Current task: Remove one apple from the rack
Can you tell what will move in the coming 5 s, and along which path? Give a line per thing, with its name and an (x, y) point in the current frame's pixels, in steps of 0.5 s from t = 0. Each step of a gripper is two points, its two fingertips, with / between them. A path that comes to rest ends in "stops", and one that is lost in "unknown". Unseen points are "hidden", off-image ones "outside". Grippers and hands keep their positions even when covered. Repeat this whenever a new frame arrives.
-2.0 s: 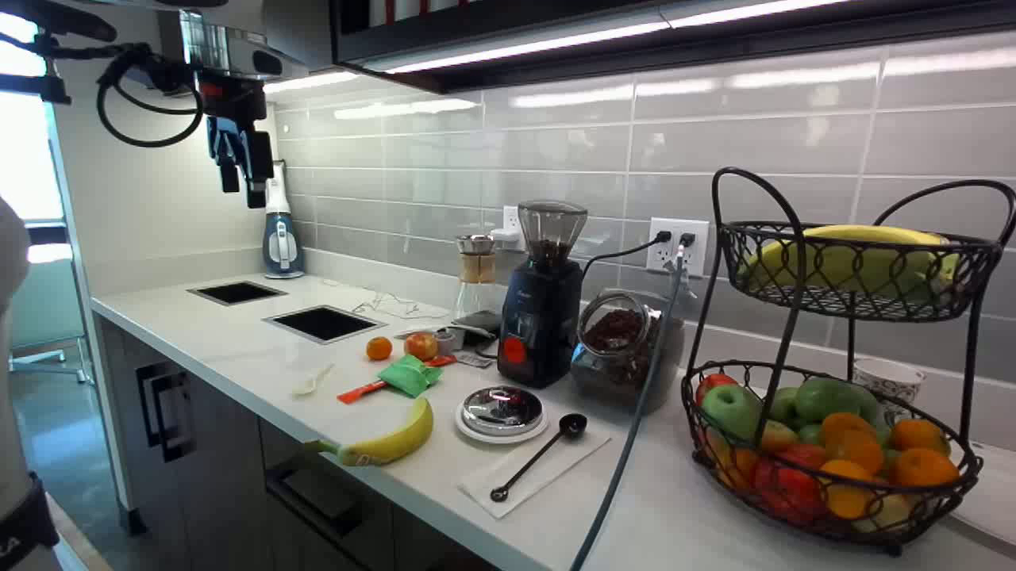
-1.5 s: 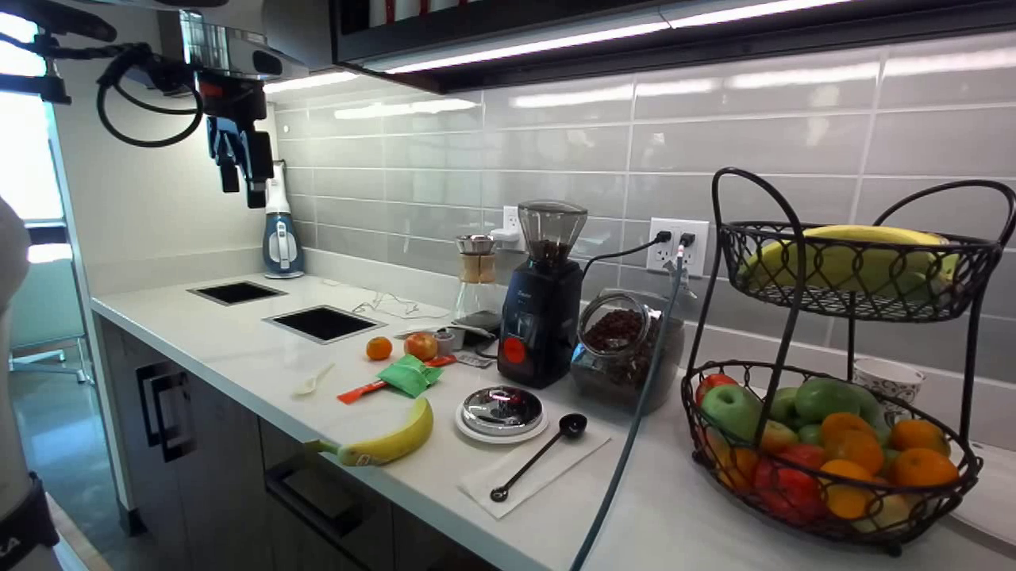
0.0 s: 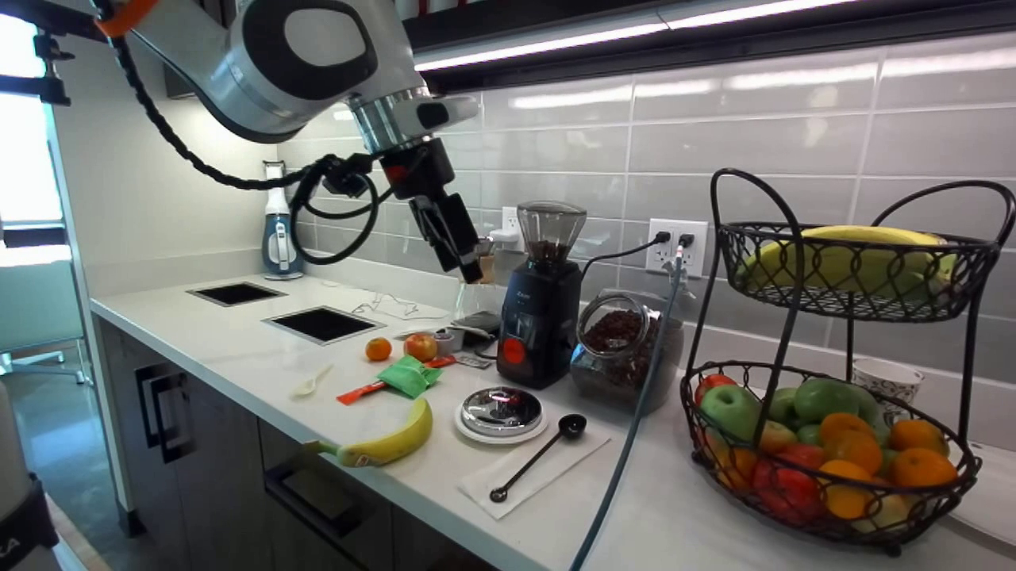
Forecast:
gripper: (475, 279)/(452, 269) (481, 278)/(457, 268) (497, 279)/(472, 270) (578, 319)/(549, 301) (671, 364)/(631, 339) (736, 397)/(687, 371) (738, 403)/(690, 376) (746, 412)/(700, 384) (749, 415)/(705, 385) stops

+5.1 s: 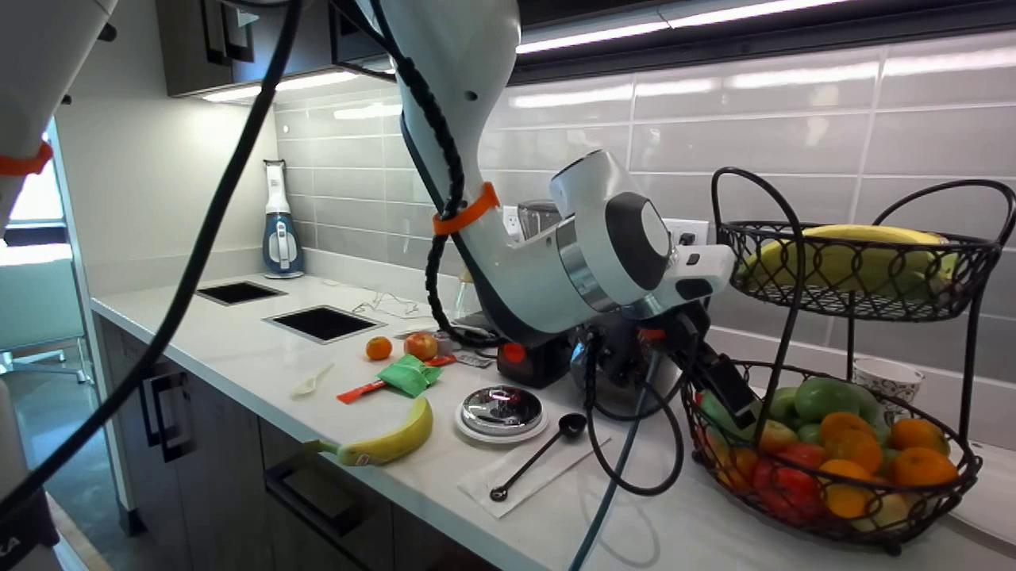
green apple: (732, 414) (732, 414) (734, 414) (735, 413) (737, 402) (738, 392) (736, 383) (720, 379) (705, 376) (682, 376) (647, 395)
gripper: (744, 421)/(703, 388) (748, 431)/(706, 396) (747, 437)/(706, 402) (746, 439)/(710, 407) (747, 439)/(714, 408) (752, 417)/(721, 384) (749, 408)/(722, 375) (726, 405)/(703, 373) (716, 403)/(693, 375) (693, 398)/(666, 377) (662, 420)/(629, 402)

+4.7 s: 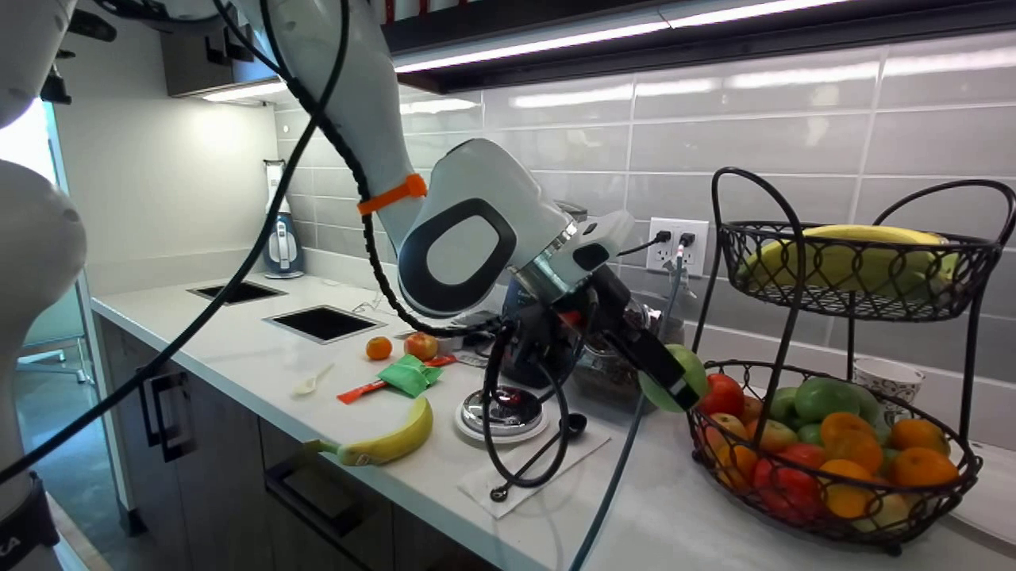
green apple: (673, 377) (634, 404) (583, 412) (556, 421) (557, 436) (560, 452) (569, 465) (578, 475) stops
gripper: (685, 404)/(656, 384) (650, 429)/(615, 411) (595, 437)/(561, 419) (562, 445)/(535, 421) (565, 470)/(542, 440) (564, 479)/(541, 448) (584, 494)/(563, 458) (582, 502)/(563, 465) (581, 508)/(561, 464) (579, 491)/(561, 444) (582, 461)/(565, 415)

